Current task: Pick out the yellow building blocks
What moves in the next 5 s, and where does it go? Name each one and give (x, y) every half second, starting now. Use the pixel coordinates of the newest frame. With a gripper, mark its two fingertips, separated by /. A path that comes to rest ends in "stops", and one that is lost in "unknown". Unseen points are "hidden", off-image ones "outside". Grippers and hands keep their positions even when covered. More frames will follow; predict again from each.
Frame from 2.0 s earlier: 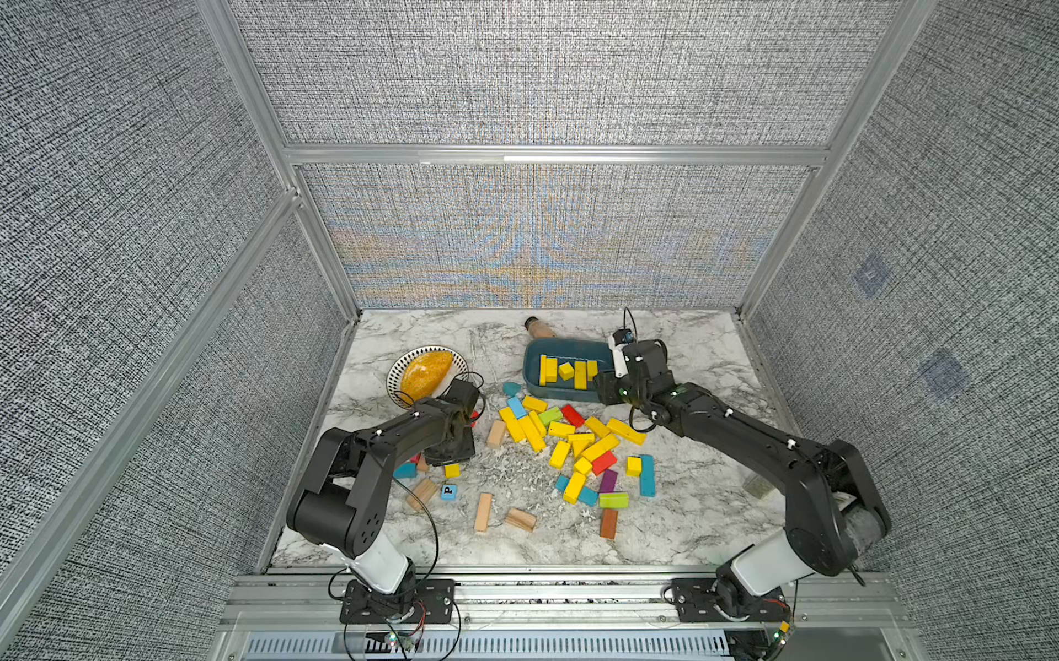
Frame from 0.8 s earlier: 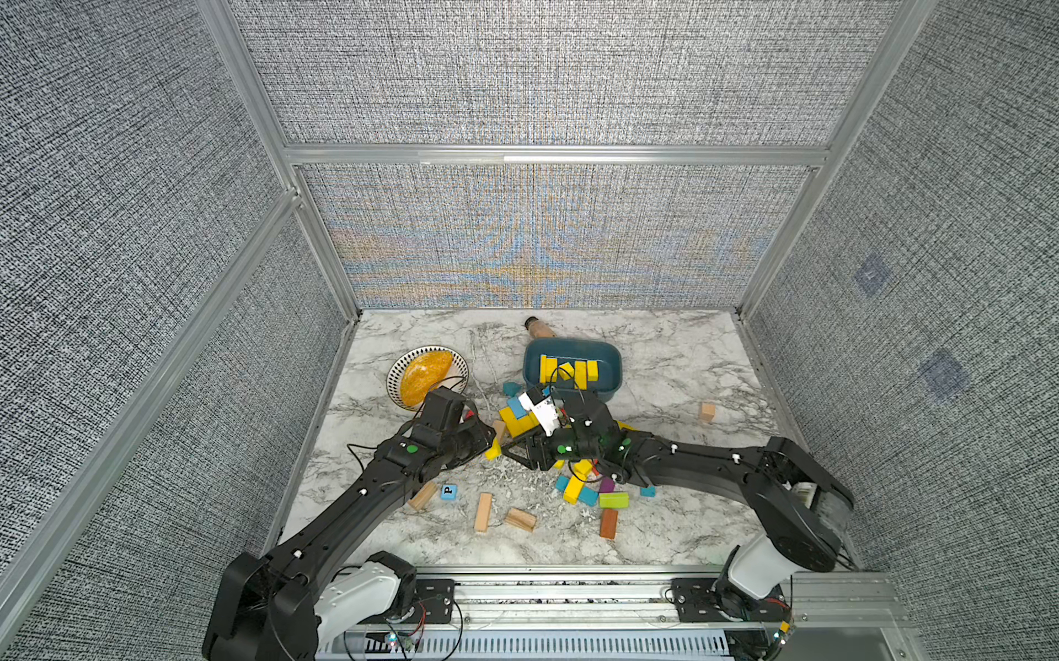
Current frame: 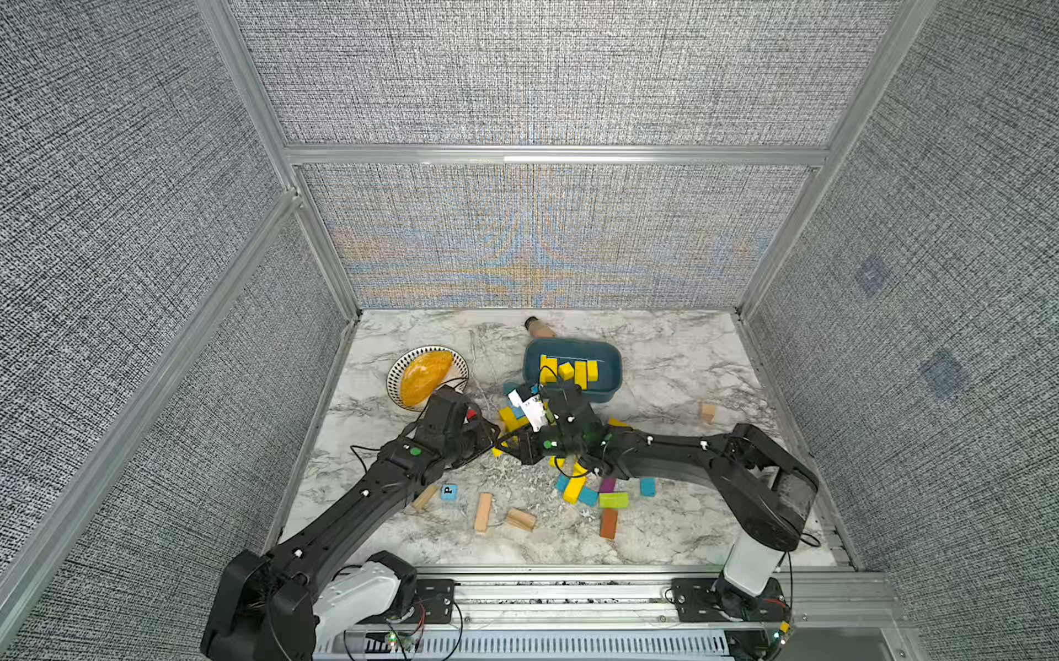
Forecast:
small yellow block: (498, 448) (544, 408) hidden hidden (606, 372) hidden (606, 372) stops
narrow yellow block: hidden hidden (538, 423) (538, 423) (538, 423) (538, 423) hidden hidden hidden hidden (579, 354)
left gripper: (491, 449)/(500, 435) (487, 437)/(495, 419) (485, 431)/(491, 411) (484, 434)/(489, 414) (482, 436)/(486, 417) (480, 438)/(485, 421) (479, 442)/(484, 426) stops
right gripper: (500, 441)/(506, 454) (543, 403)/(550, 417) (584, 372)/(589, 388) (600, 366)/(604, 382) (597, 360)/(603, 376) (568, 389)/(579, 403) (539, 416)/(551, 430) (529, 423)/(542, 437) (530, 422)/(541, 435) (547, 399)/(554, 413) (579, 357)/(584, 373)

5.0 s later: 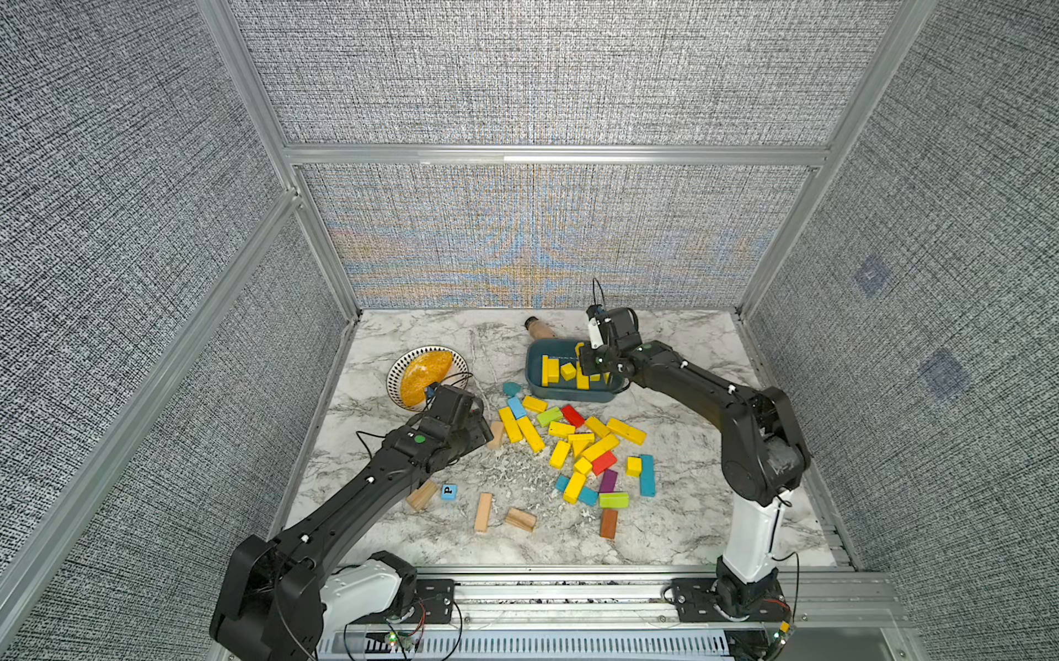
narrow yellow block: (579, 354) (552, 363) (536, 370) stops
long yellow block: (531, 435) (531, 435) (531, 435) (531, 435) (531, 435) hidden hidden hidden hidden (547, 413) (549, 408)
left gripper: (487, 445)/(491, 428) (488, 446)/(495, 429) (490, 448)/(500, 432) (496, 451)/(510, 436) (520, 452)/(542, 442) (525, 450)/(552, 444) (524, 451)/(549, 447) (523, 454)/(542, 451) (533, 444)/(546, 437) (542, 437)/(551, 427) (545, 442)/(557, 427)
right gripper: (579, 357)/(584, 373) (553, 362)/(558, 378) (542, 363)/(547, 379) (553, 357)/(559, 375) (587, 393)/(594, 414) (600, 406)/(606, 428) (601, 408)/(607, 431) (599, 407)/(606, 430) (571, 406)/(578, 425) (548, 405)/(556, 421) (548, 401)/(556, 415)

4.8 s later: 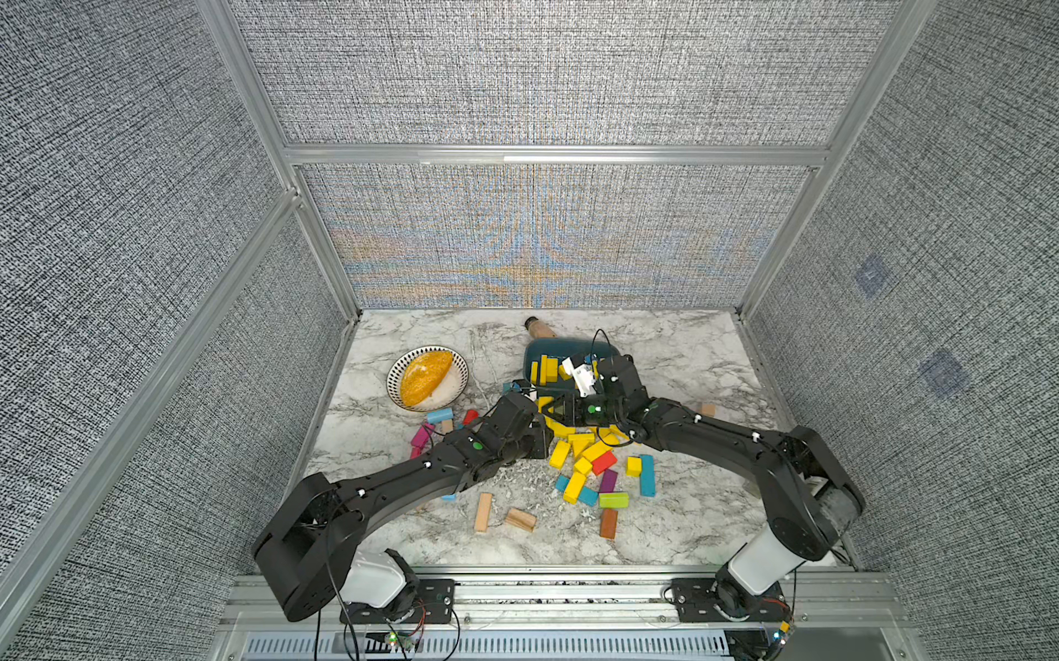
long yellow block: (548, 413) (554, 399) (596, 357) (597, 362) (596, 359) (596, 359) (596, 359) (596, 359) (596, 359) hidden hidden
left gripper: (543, 438)/(553, 428) (546, 448)/(561, 427) (521, 453)/(531, 435) (519, 451)/(535, 437) (520, 446)/(541, 438) (507, 443)/(536, 438) (505, 443)/(533, 438) (504, 443)/(528, 439) (507, 444)/(525, 440) (514, 438)/(529, 430) (525, 428)/(536, 415)
right gripper: (546, 405)/(554, 420) (554, 392)/(562, 407) (592, 350)/(597, 367) (597, 346)/(602, 363) (596, 339)/(601, 357) (615, 354)/(620, 375) (620, 362)/(624, 385) (621, 363)/(625, 386) (612, 365)/(617, 388) (577, 373)/(583, 393) (529, 385)/(538, 400)

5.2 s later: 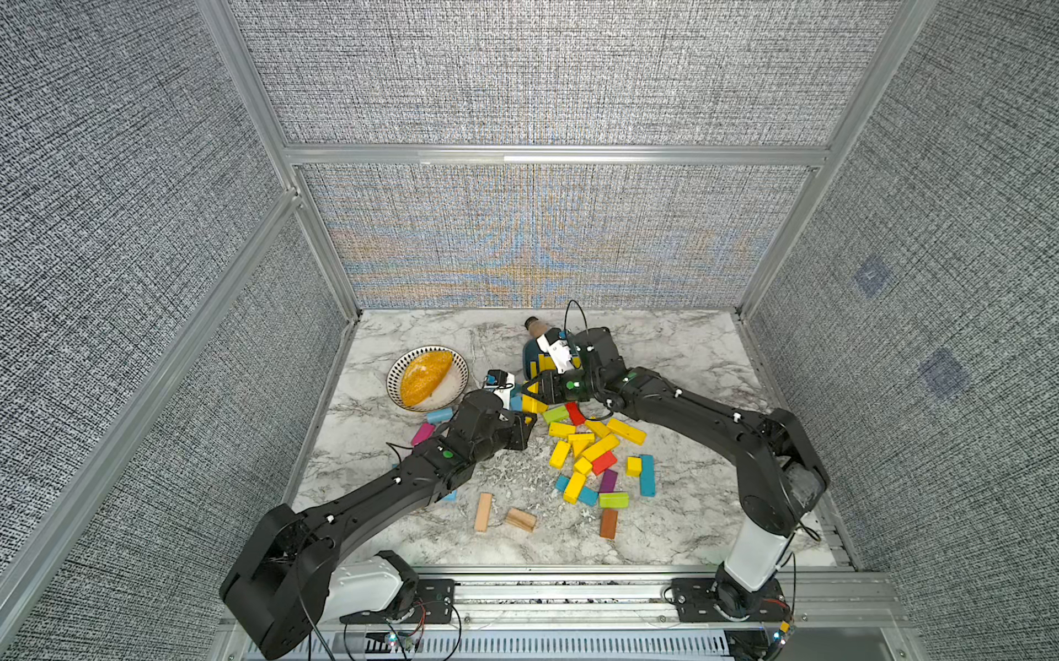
long yellow block: (531, 397) (564, 367) (583, 362) (587, 367) (587, 366) (587, 366) (587, 365) (587, 365) (587, 365) (587, 365) hidden
long yellow block: (627, 431) (627, 431) (627, 431) (627, 431) (627, 431) (627, 431) (627, 431) (627, 429) (623, 421) (601, 387) (581, 367)
left gripper: (525, 430)/(536, 415) (517, 434)/(525, 411) (513, 440)/(522, 418) (509, 444)/(522, 425) (508, 445)/(521, 427) (507, 445)/(520, 427) (506, 445)/(520, 428) (506, 445)/(520, 428) (507, 445)/(520, 428) (508, 446)/(522, 431) (513, 450)/(529, 438)
right gripper: (528, 387)/(536, 402) (561, 356)/(567, 372) (575, 349)/(584, 361) (574, 346)/(585, 358) (582, 363)/(596, 371) (599, 399)/(615, 398) (616, 435)/(634, 425) (616, 431)/(634, 422) (613, 421)/(630, 413) (593, 388)/(609, 382) (574, 369)/(591, 363)

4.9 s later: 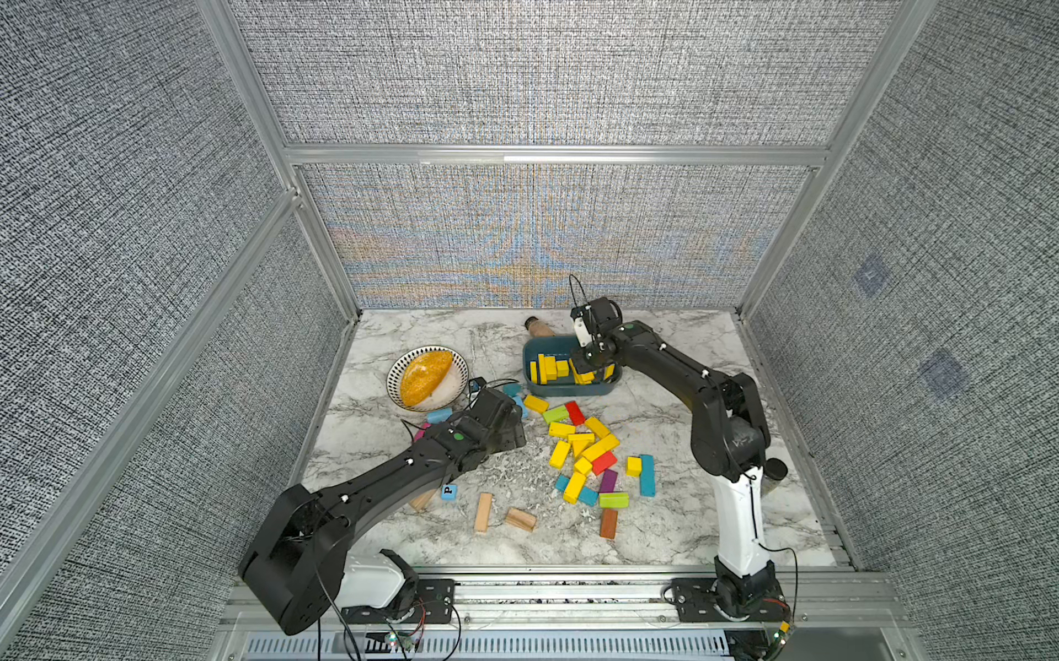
short yellow block: (559, 454) (559, 454) (559, 454) (559, 454) (559, 454) hidden hidden hidden hidden hidden (554, 377)
left gripper: (510, 449)/(525, 436) (525, 453)/(544, 445) (534, 455)/(555, 452) (544, 457)/(566, 460) (549, 460)/(570, 466) (551, 462)/(569, 469) (552, 446)/(570, 452) (555, 408)/(572, 413) (556, 379)/(574, 382) (550, 378)/(571, 382) (544, 376)/(565, 380)
right gripper: (574, 369)/(591, 362) (574, 370)/(594, 365) (587, 371)/(602, 378) (600, 372)/(609, 390) (606, 372)/(613, 395) (609, 372)/(615, 395) (612, 372)/(619, 396) (617, 374)/(624, 397) (621, 375)/(627, 399) (620, 381)/(627, 404) (611, 406)/(621, 428)

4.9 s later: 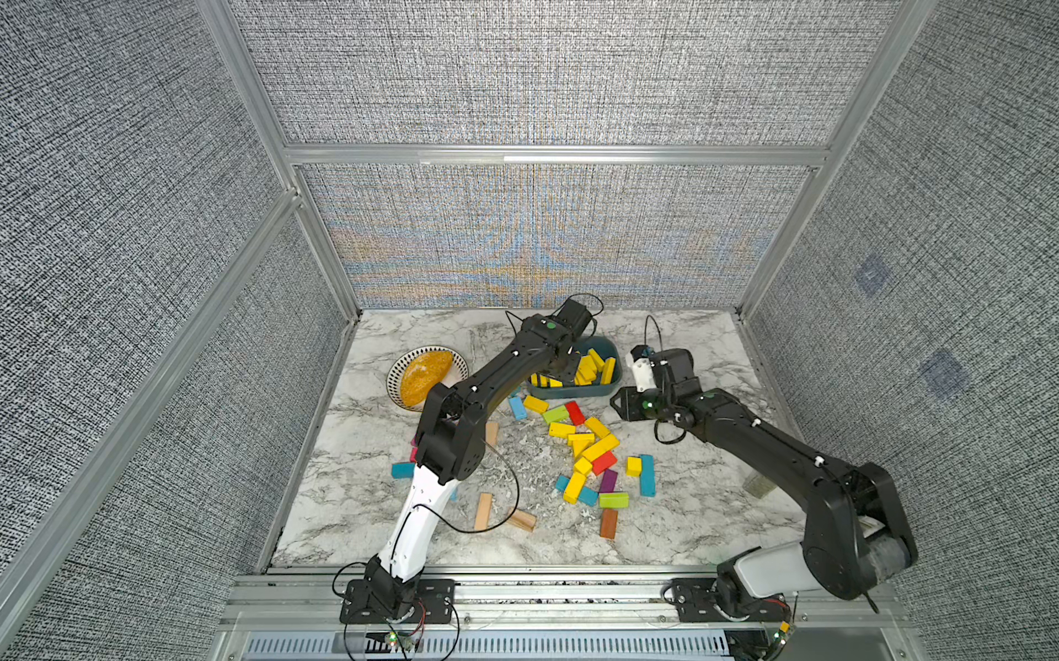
yellow cube: (634, 466) (634, 466) hidden hidden hidden hidden hidden hidden (564, 382) stops
left gripper: (548, 370)/(569, 375) (528, 400)/(548, 400) (515, 424)/(536, 423) (513, 428)/(534, 426) (513, 428)/(534, 426) (512, 431)/(533, 429) (509, 443)/(531, 439) (525, 467)/(545, 467) (554, 497)/(574, 504) (565, 499)/(587, 507) (564, 491)/(586, 501)
right gripper: (611, 397)/(620, 418) (614, 445)/(622, 466) (624, 456)/(631, 476) (624, 458)/(632, 475) (621, 448)/(629, 465) (602, 404)/(609, 422) (568, 364)/(575, 380) (574, 365)/(581, 384) (612, 378)/(617, 402) (640, 410)/(645, 434) (645, 420)/(650, 445)

